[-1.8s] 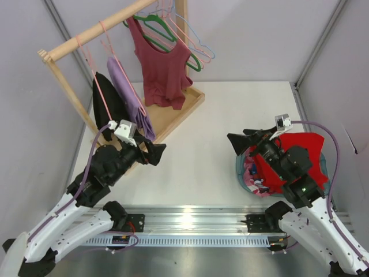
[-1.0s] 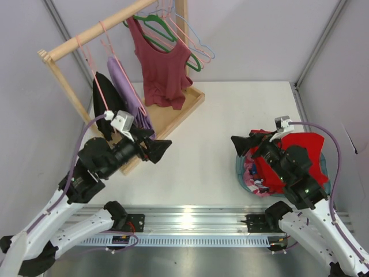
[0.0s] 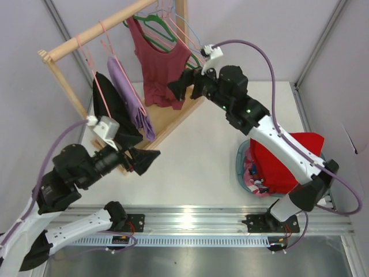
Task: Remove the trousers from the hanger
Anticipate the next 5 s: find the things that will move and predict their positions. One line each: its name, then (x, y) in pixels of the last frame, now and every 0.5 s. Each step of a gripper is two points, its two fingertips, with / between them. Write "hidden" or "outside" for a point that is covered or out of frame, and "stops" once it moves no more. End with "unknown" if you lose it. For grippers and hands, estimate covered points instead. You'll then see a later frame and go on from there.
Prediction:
robot's left gripper: (144, 138)/(161, 151) (143, 157)/(158, 171) (140, 162)/(154, 176) stops
robot's right gripper: (167, 84)/(187, 76) (120, 95)/(140, 83) (121, 91)/(138, 82) (124, 88)/(132, 84) (126, 89)/(138, 83) (128, 94)/(142, 87) (129, 93)/(138, 88) (129, 87)/(139, 82) (132, 85)/(136, 83) (131, 87)/(139, 84) (135, 89)/(135, 89)

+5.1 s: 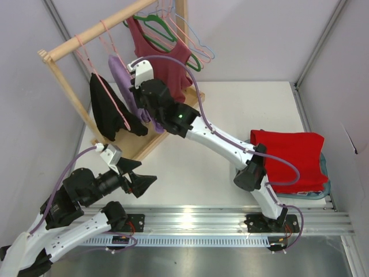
purple trousers: (134, 95) (132, 96) (135, 81) (164, 101) (204, 131) (208, 142) (209, 149) (206, 154) (209, 151) (208, 155) (198, 157)
pink wire hanger: (122, 67) (122, 66) (128, 49) (158, 57) (197, 93) (202, 106) (202, 112) (201, 117) (202, 115) (202, 119) (189, 117)
robot's left gripper: (142, 163)/(157, 176) (141, 162)/(156, 175) (136, 159)/(151, 172) (149, 149)/(164, 164) (171, 128)/(183, 139) (194, 121)/(204, 120) (211, 114)/(220, 110) (219, 108)/(224, 103) (220, 107)/(220, 107) (219, 113)/(219, 113) (204, 108)/(204, 108)
robot's right gripper: (136, 89)/(136, 89) (138, 85)/(138, 85) (140, 69)/(140, 69) (176, 83)/(176, 83) (214, 118)/(214, 118) (221, 132)/(221, 132) (216, 135)/(217, 135) (215, 139)/(215, 138) (216, 137)/(217, 137) (217, 136)/(234, 125) (226, 154)/(244, 137)

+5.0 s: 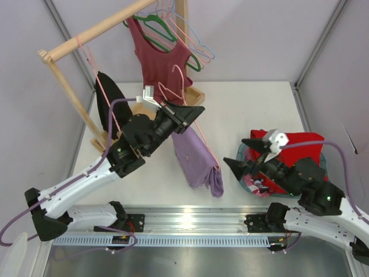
purple trousers: (197, 157) (183, 158) (183, 154) (181, 156) (181, 155) (181, 156) (179, 155) (180, 153) (179, 153) (183, 154) (187, 155)
pink wire hanger: (187, 117) (174, 114) (171, 114) (170, 114) (170, 114) (169, 113) (167, 113) (167, 113) (167, 113) (169, 115) (172, 117)
robot's left gripper: (203, 107)/(203, 107) (188, 104)/(188, 104) (185, 104)/(185, 104) (184, 103)/(184, 103) (185, 103)/(185, 103) (183, 102)/(183, 102) (181, 102)/(181, 102) (181, 103)/(181, 103) (181, 103)/(181, 103) (183, 104)/(183, 104) (187, 107)/(187, 107)
robot's right gripper: (224, 157)/(241, 139) (213, 169)/(226, 147) (202, 171)/(216, 152) (198, 164)/(214, 147) (196, 163)/(211, 145) (201, 164)/(217, 147) (198, 177)/(211, 158) (197, 172)/(212, 157) (200, 167)/(214, 155) (195, 159)/(210, 147) (198, 151)/(210, 142)

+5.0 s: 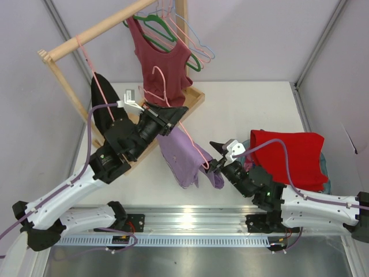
purple trousers: (187, 155) (187, 156) (188, 150) (189, 148) (194, 148) (206, 128) (252, 112) (307, 125) (316, 138) (324, 152) (316, 145)
pink wire hanger: (172, 117) (179, 121) (180, 121) (184, 128) (180, 134) (178, 142) (173, 151) (172, 155) (172, 157) stops
robot's left gripper: (187, 107)/(187, 107) (193, 111)/(193, 111) (194, 111)/(194, 111) (195, 118)/(195, 118) (191, 124)/(191, 124) (190, 135)/(190, 135) (184, 145)/(184, 145) (181, 147)/(181, 147) (181, 150)/(181, 150) (182, 153)/(182, 153) (184, 154)/(184, 154)
robot's right gripper: (198, 151)/(210, 142) (191, 153)/(207, 140) (196, 145)/(200, 143) (196, 140)/(197, 140) (199, 127)/(199, 127) (220, 96)/(220, 96) (276, 72)/(277, 72) (339, 80)/(340, 80) (355, 90)/(356, 90) outside outside

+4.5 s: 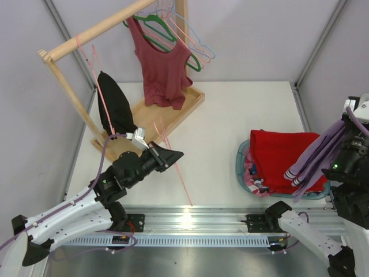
purple trousers: (324, 153) (315, 144) (310, 140) (327, 165) (312, 162) (303, 158) (295, 154) (295, 157) (297, 159) (295, 159) (293, 159)
robot's right gripper: outside outside outside outside (335, 119)/(336, 119) (309, 109)/(309, 109) (292, 110)/(292, 110) (286, 125)/(286, 125) (287, 138)/(287, 137) (270, 146)/(285, 128) (281, 114)/(309, 122)

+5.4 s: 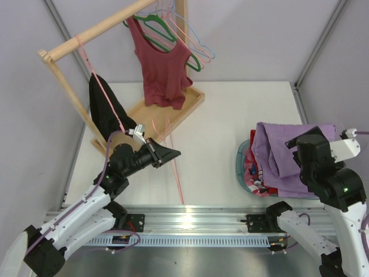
robot's right gripper: (295, 139)/(311, 159) (301, 148)/(308, 170) (298, 152)/(301, 174) (293, 153)/(296, 175) (296, 160)/(299, 179) (301, 168)/(301, 168) (318, 156)/(318, 156) (307, 171)/(307, 171) (301, 173)/(301, 173) (299, 144)/(317, 164) (281, 129)/(299, 137)

